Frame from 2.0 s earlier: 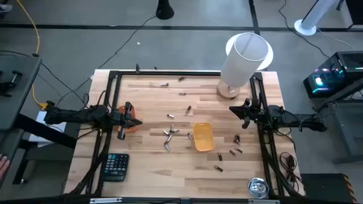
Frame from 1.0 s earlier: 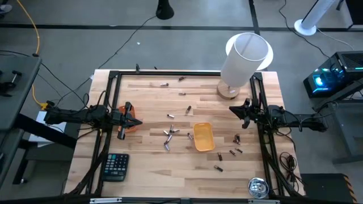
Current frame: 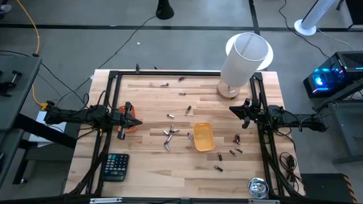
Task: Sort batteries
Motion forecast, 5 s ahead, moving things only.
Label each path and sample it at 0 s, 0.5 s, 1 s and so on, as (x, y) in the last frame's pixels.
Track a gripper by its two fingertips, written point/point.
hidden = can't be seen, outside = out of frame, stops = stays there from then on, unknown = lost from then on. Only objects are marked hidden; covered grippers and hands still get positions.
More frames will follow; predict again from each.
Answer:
robot's right gripper: (229, 107)/(229, 107) (229, 107)/(229, 107) (242, 90)/(242, 90) (230, 122)/(230, 122) (240, 136)/(240, 136) (239, 135)/(241, 135) (236, 135)/(242, 134) (236, 135)/(242, 135) (237, 134)/(240, 134) (235, 132)/(240, 132) (241, 134)/(246, 133)

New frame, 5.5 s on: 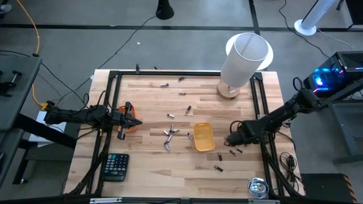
black battery: (227, 144) (227, 143) (223, 140) (200, 139) (197, 139) stops
black battery: hidden hidden hidden (237, 142) (237, 142) (237, 142) (235, 147) (233, 148) (232, 147) (231, 147) (228, 147)
robot's right gripper: (246, 141)/(252, 141) (245, 143)/(250, 144) (234, 125)/(234, 125) (204, 135)/(206, 135) (220, 141)/(227, 140) (233, 137)/(240, 137) (229, 128)/(229, 128) (204, 133)/(206, 132) (219, 151)/(224, 148) (236, 143)/(241, 140) (234, 139)/(238, 136)

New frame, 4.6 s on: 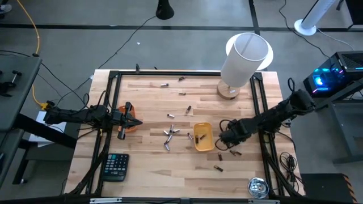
black battery: (230, 147) (227, 147) hidden hidden hidden hidden (198, 130) stops
robot's right gripper: (236, 141)/(241, 138) (230, 137)/(234, 134) (226, 149)/(230, 147) (225, 150)/(229, 148) (218, 128)/(218, 128) (204, 136)/(207, 135) (217, 156)/(223, 153) (217, 157)/(223, 155) (218, 155)/(221, 154) (215, 132)/(216, 132) (206, 134)/(212, 132)

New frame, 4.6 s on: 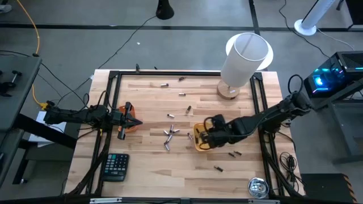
black battery: hidden hidden hidden (208, 142) (208, 142) hidden (202, 140) stops
black battery: (218, 168) hidden hidden hidden hidden hidden (206, 143) stops
slim black battery: (232, 155) hidden hidden hidden hidden (231, 147) (231, 144) hidden hidden hidden (202, 130)
slim black battery: (238, 153) hidden hidden hidden (241, 151) (246, 147) (251, 144) (254, 141) stops
robot's right gripper: (208, 133)/(210, 132) (210, 138)/(216, 135) (215, 173)/(220, 169) (220, 170)/(223, 166) (226, 137)/(226, 137) (203, 136)/(207, 133) (229, 145)/(232, 139) (231, 141)/(234, 136) (225, 132)/(225, 132) (204, 135)/(206, 133) (232, 135)/(239, 132)

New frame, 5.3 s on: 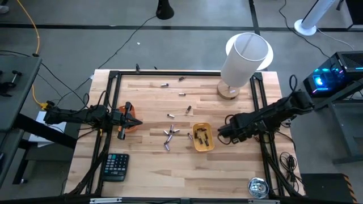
yellow plastic tray: (204, 137) (204, 137) (204, 137) (211, 136) stops
black battery: (196, 135) (196, 135) (196, 135) (205, 133) stops
black battery: (200, 129) (200, 129) (200, 129) (207, 128) (209, 127) (209, 127) (209, 127) (207, 127) (205, 127) stops
black battery: (200, 141) (200, 141) (200, 141) (208, 140) stops
black battery: (206, 143) (206, 143) (206, 143) (213, 143) (214, 143) stops
slim black battery: (202, 130) (202, 130) (202, 130) (210, 129) (211, 129) (211, 129) (211, 129) (210, 128) (207, 128) stops
robot's right gripper: (248, 138)/(254, 135) (252, 143)/(257, 139) (247, 142)/(251, 138) (248, 142)/(253, 139) (239, 131)/(243, 128) (248, 125)/(252, 122) (259, 132)/(264, 130) (254, 133)/(259, 131) (245, 131)/(250, 130) (246, 130)/(251, 129) (249, 132)/(254, 131)

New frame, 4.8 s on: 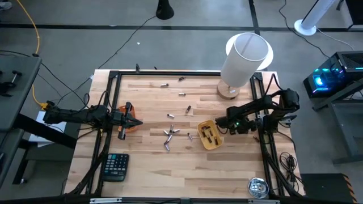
robot's right gripper: (249, 132)/(254, 131) (251, 133)/(256, 135) (254, 135)/(258, 138) (255, 137)/(260, 139) (254, 139)/(259, 140) (251, 133)/(256, 134) (237, 132)/(242, 133) (245, 132)/(250, 133) (249, 127)/(254, 129) (254, 136)/(259, 138) (250, 141)/(256, 142)

